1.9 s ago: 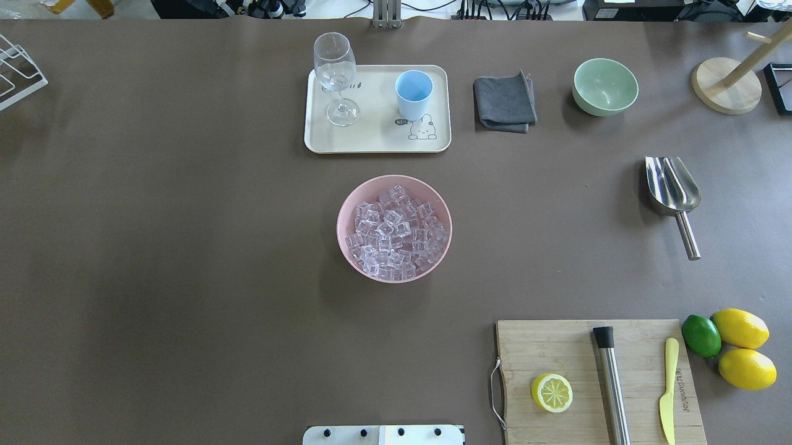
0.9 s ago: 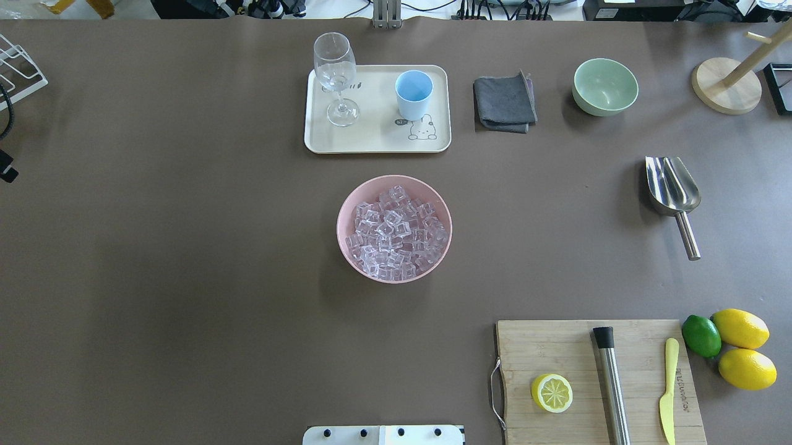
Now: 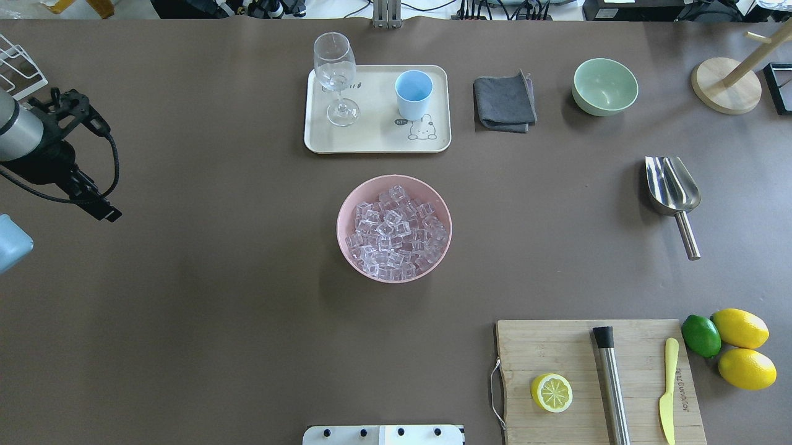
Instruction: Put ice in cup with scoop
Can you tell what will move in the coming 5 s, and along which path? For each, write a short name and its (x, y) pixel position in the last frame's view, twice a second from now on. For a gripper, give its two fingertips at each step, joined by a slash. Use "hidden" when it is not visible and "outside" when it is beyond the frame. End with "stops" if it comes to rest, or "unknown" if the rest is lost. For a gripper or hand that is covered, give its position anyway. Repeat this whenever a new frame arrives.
left gripper: (100, 174)/(118, 218) (169, 188)/(185, 232) (212, 202)/(224, 248) (247, 216)/(258, 263) (263, 221)/(272, 268) (278, 225)/(286, 273) (302, 230)/(306, 278) (318, 230)/(320, 279) (320, 224)/(321, 274) (322, 219)/(322, 268) (323, 216)/(323, 266)
right gripper: outside (755, 166)/(756, 176) (710, 181)/(713, 192) (684, 197)/(685, 211) (677, 202)/(678, 216) (673, 211)/(674, 225) (673, 224)/(674, 238) (675, 232)/(675, 246) (682, 235)/(678, 247) (689, 238)/(680, 249) (693, 240)/(683, 250)

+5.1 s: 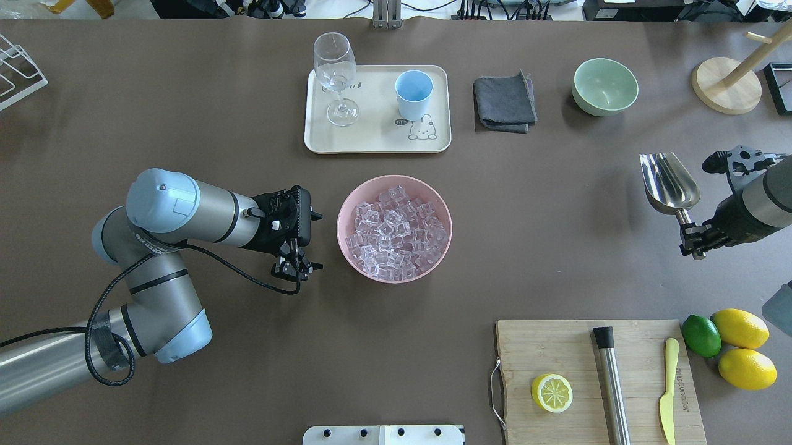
metal scoop: (672, 192) (673, 190) (672, 175) (594, 179) (547, 201) (525, 209) (498, 210) (479, 211) (465, 212) (455, 215) (446, 218)
right gripper: (693, 240)/(684, 251) (720, 236)/(710, 248) (743, 213)/(733, 226) (673, 198)/(669, 213) (634, 213)/(630, 228) (610, 220)/(606, 235) (577, 222)/(573, 236) (547, 220)/(544, 234) (525, 216)/(522, 229) (515, 216)/(513, 228) (506, 215)/(504, 227)

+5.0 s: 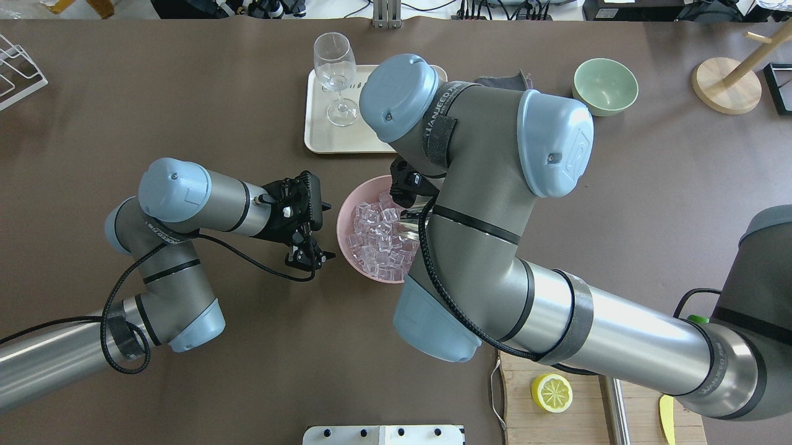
metal scoop: (445, 218) (446, 216) (442, 214) (432, 213) (427, 214) (423, 216) (419, 217) (413, 217) (407, 216) (392, 214) (395, 210)
pink bowl of ice: (395, 229) (395, 229) (395, 229) (395, 229) (394, 229) (394, 229) (392, 228) (389, 228) (386, 227) (375, 225) (381, 224)
clear ice cube: (385, 229) (385, 229) (385, 229) hidden hidden (377, 222) (374, 221) (368, 220) (362, 218) (347, 215) (348, 213)
right gripper: (506, 215)/(504, 227) (508, 211)/(506, 223) (506, 207)/(504, 219) (494, 205)/(493, 218) (487, 206)/(485, 218) (485, 210)/(483, 222) (481, 211)/(480, 223) (477, 211)/(475, 223) (472, 210)/(471, 223) stops

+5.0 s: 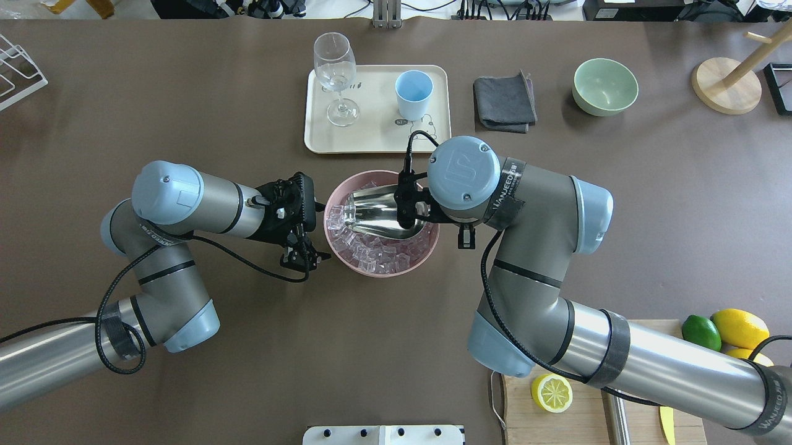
metal scoop: (395, 210) (394, 210) (389, 207) (384, 209) (398, 215) (445, 196) (516, 136) (516, 107) (482, 65) (465, 52) hidden
pink bowl of ice: (381, 224) (380, 223) (377, 216) (372, 216) (370, 217) (367, 217) stops
clear ice cube: (348, 213) (347, 211) (345, 205) hidden hidden hidden (523, 154) (522, 124) hidden hidden hidden
left gripper: (327, 206)/(332, 256) (324, 206)/(329, 255) (323, 206)/(329, 255) (322, 205)/(328, 255) (321, 205)/(327, 255) (318, 204)/(324, 254) (312, 201)/(318, 251) (307, 201)/(312, 250) (302, 195)/(307, 243) (294, 184)/(300, 231) (264, 168)/(273, 216)
right gripper: (467, 208)/(465, 220) (465, 208)/(464, 220) (460, 207)/(459, 219) (455, 211)/(453, 224) (473, 217)/(471, 229) (522, 208)/(518, 220) (585, 172)/(577, 183) (573, 140)/(565, 151) (534, 95)/(525, 106) (514, 80)/(506, 91) (511, 77)/(502, 88)

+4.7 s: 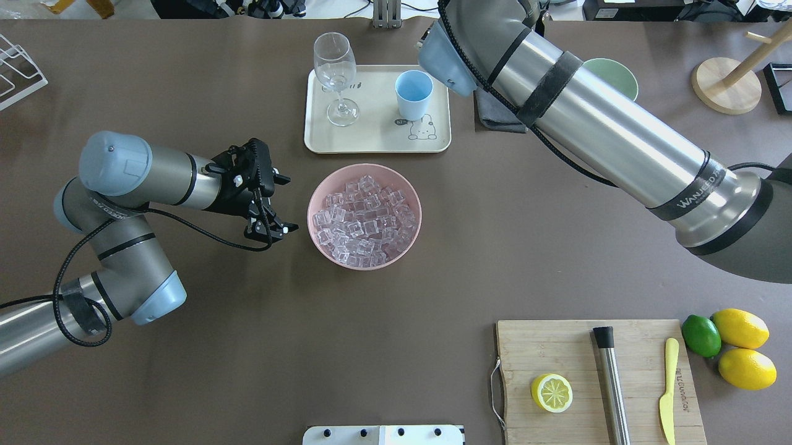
metal scoop: (463, 52) hidden hidden hidden hidden hidden hidden hidden hidden hidden (770, 158)
left gripper: (291, 179)/(298, 227) (239, 158)/(251, 206) (187, 137)/(203, 184) (87, 123)/(99, 169) (0, 114)/(7, 158) outside outside outside outside outside outside
right gripper: (512, 79)/(504, 90) (509, 76)/(501, 87) (507, 72)/(499, 83) (509, 72)/(501, 83) (513, 73)/(505, 84) (518, 77)/(511, 88) (517, 76)/(510, 87) (516, 75)/(508, 86) (558, 95)/(552, 107) (660, 146)/(657, 157) (763, 197)/(762, 208)

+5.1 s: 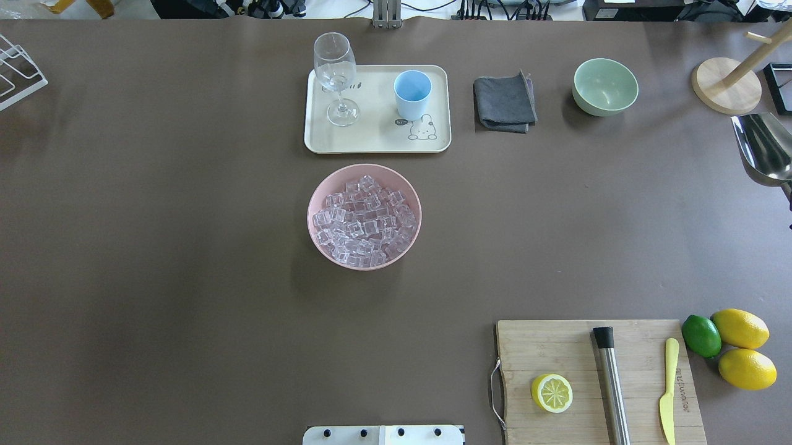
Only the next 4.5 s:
metal scoop: (770, 158) (774, 166) (776, 170) (775, 172) (769, 177) (761, 187) stops
right gripper: (791, 211)/(791, 222) (791, 220)/(789, 229) (791, 224)/(788, 233) (791, 225)/(786, 234) (785, 222)/(779, 233) (771, 217)/(767, 233) (761, 210)/(760, 227) outside outside outside

